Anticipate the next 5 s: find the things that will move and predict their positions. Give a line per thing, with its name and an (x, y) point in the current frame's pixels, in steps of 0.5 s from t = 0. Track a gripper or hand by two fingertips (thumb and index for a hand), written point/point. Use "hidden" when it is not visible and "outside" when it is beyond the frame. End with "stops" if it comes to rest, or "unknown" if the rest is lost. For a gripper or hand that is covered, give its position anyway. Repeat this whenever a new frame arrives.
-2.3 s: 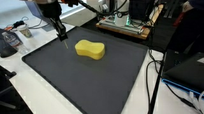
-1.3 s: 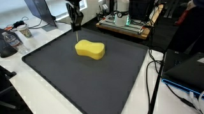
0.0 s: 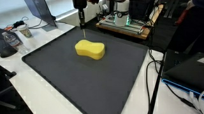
thin wooden stick: (84, 33) (85, 35) (85, 37) (86, 39) (87, 40) (87, 42) (87, 42) stops
VR controller with white ring: hidden hidden hidden hidden hidden (195, 3) (194, 3) (193, 4) (192, 5) stops
human hand: (189, 9)/(187, 7) (188, 9)/(187, 7) (187, 9)/(186, 7) (188, 9)/(186, 7) (189, 7)/(185, 7) (190, 5)/(184, 7) (189, 5)/(183, 8) (188, 5)/(182, 8) (187, 5)/(181, 9) stops
gripper: (83, 27)/(83, 28) (83, 29)/(83, 30) (84, 32)/(84, 32) (85, 34)/(85, 34) (86, 36)/(86, 37) (87, 37)/(87, 38) (87, 38)/(87, 39) stops

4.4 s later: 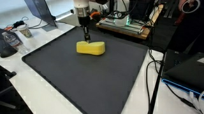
yellow sponge: (91, 48) (91, 48) (91, 48) (91, 48) (91, 46) (90, 43) (92, 44) stops
thin wooden stick: (88, 43) (88, 43) (88, 43) (87, 42) (86, 41) (85, 38) (82, 35) (80, 32) (80, 31) (81, 30) (83, 27)
VR controller with white ring: (191, 6) (191, 5) (191, 5) (193, 0) hidden hidden hidden hidden hidden hidden hidden
human hand: (186, 6)/(180, 10) (186, 6)/(180, 10) (186, 5)/(179, 9) outside (187, 9)/(186, 7) stops
gripper: (87, 39)/(88, 39) (87, 39)/(88, 40) (87, 39)/(88, 40) (86, 38)/(87, 39) (85, 36)/(86, 37) (84, 33)/(84, 34) (81, 29)/(81, 30) (78, 25)/(78, 26) (78, 24)/(78, 25) (80, 24)/(79, 24) (82, 21)/(81, 21)

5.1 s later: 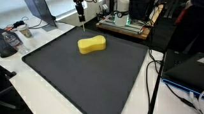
thin wooden stick: (84, 26) (85, 21) (86, 15) (93, 12) (99, 8) (102, 11) (103, 13) (106, 17) (103, 24) (100, 33) (97, 39)
human hand: (186, 8)/(185, 6) (187, 8)/(186, 6) (187, 8)/(186, 6) (187, 8)/(186, 6) (187, 8)/(186, 6) (187, 9)/(186, 7) (187, 9)/(186, 7) (187, 9)/(186, 8) (191, 16)/(186, 15) (195, 25)/(186, 25) (198, 25)/(189, 23)
gripper: (82, 20)/(82, 20) (84, 14)/(84, 14) (86, 8)/(86, 8) (95, 2)/(96, 2) outside (103, 2)/(105, 3) (105, 2)/(106, 3) (109, 7)/(111, 8) (110, 19)/(112, 21) (106, 27)/(107, 29) (95, 34)/(96, 36)

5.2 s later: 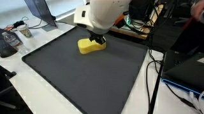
thin wooden stick: (97, 41) (97, 44) (92, 49) (83, 49) (75, 50) (68, 49) (70, 45) (72, 41) (75, 38) (78, 36) (80, 32)
human hand: (198, 19)/(193, 15) (191, 12)/(189, 11) (189, 12)/(187, 10) (187, 12)/(186, 10) (186, 12)/(184, 9) (184, 11)/(183, 9) (183, 11)/(181, 9) (183, 11)/(181, 9) (183, 11)/(182, 8) stops
gripper: (92, 37)/(93, 39) (91, 38)/(92, 40) (86, 41)/(87, 43) (78, 44)/(79, 46) (69, 46)/(69, 47) (64, 45)/(64, 46) (66, 40)/(65, 41) (69, 36)/(68, 37) (72, 33)/(71, 34) (75, 30)/(74, 31) (78, 27)/(77, 27)

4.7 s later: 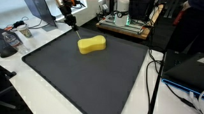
thin wooden stick: (78, 35) (81, 31) (83, 27) (87, 25) (90, 24) (89, 25) (88, 26) (91, 26) (94, 29) (95, 34) (95, 39)
gripper: (76, 29)/(75, 30) (79, 25)/(78, 26) (81, 21)/(81, 21) (85, 17)/(85, 18) (89, 16)/(90, 16) (88, 16)/(89, 16) (86, 19)/(86, 19) (91, 18)/(92, 20) (94, 21)/(96, 22) (97, 28)/(98, 29) (96, 34)/(98, 36)

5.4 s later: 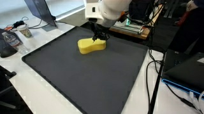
thin wooden stick: (94, 41) (93, 43) (93, 43) (92, 44) stops
VR controller with white ring: hidden hidden hidden (201, 11) (195, 11) (189, 11) (186, 11) (184, 10) (185, 11) (187, 10) (188, 10)
human hand: (188, 11)/(186, 9) (187, 11)/(186, 9) (190, 12)/(187, 9) (194, 15)/(187, 11) (188, 14)/(182, 13) (184, 12)/(178, 14) (181, 11)/(175, 14) (179, 10)/(174, 13) (181, 11)/(175, 14) (182, 10)/(176, 14) (183, 10)/(177, 13)
gripper: (95, 37)/(96, 38) (93, 39)/(94, 40) (93, 40)/(95, 41) (92, 41)/(93, 42) (91, 42)/(92, 43) stops

